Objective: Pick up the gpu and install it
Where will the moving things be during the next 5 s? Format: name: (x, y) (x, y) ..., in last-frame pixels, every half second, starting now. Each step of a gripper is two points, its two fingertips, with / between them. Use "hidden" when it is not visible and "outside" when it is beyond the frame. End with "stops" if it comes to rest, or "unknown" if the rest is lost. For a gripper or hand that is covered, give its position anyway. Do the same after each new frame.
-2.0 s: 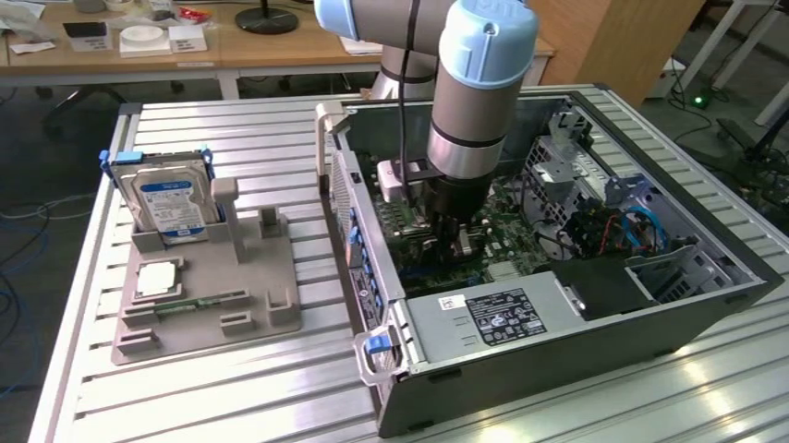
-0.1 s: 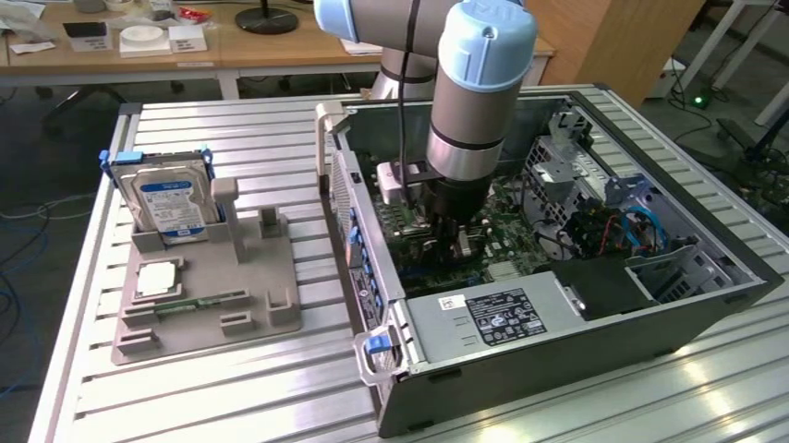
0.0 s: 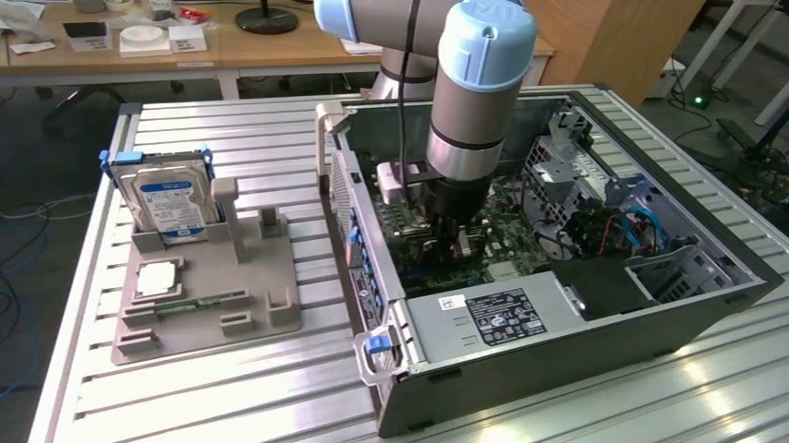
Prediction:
gripper: (436, 257)/(439, 267) (435, 256)/(439, 267) (436, 249)/(442, 264) (439, 240)/(445, 255) (442, 230)/(448, 245) (443, 225)/(450, 240) (446, 232)/(447, 234) stops

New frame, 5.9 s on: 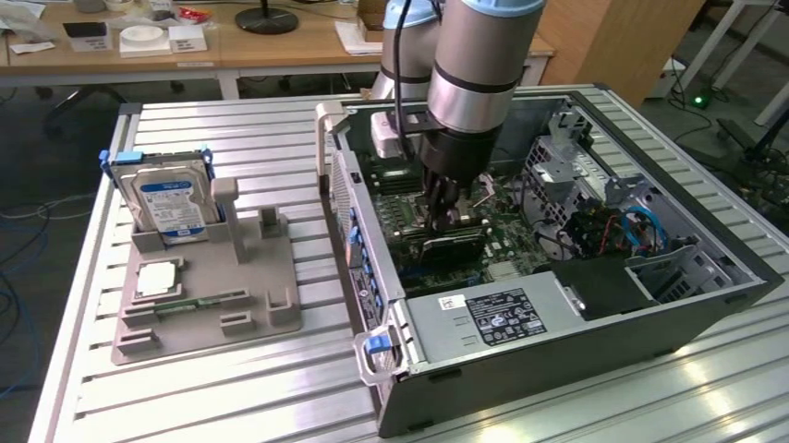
gripper: (432, 235)/(432, 235) (425, 236)/(425, 236) (423, 235)/(423, 235) (416, 236)/(416, 236) (409, 236)/(409, 237) (405, 235)/(405, 235) (403, 231)/(403, 231) (395, 232)/(395, 232) (389, 233)/(389, 233) stops

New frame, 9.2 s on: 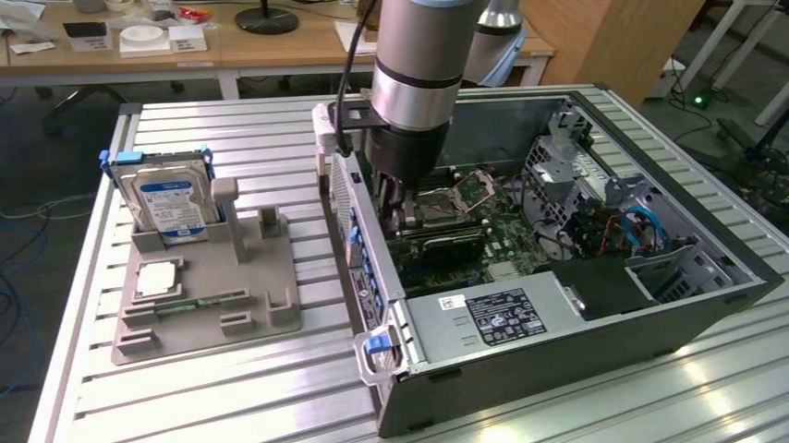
gripper: (385, 238)/(385, 238) (392, 239)/(392, 239) (393, 241)/(393, 242) (393, 243)/(393, 243) (392, 245)/(392, 245) (392, 246)/(392, 246) (393, 242)/(393, 242) (397, 241)/(397, 241) (406, 239)/(406, 239) (413, 238)/(413, 238) (414, 237)/(414, 237)

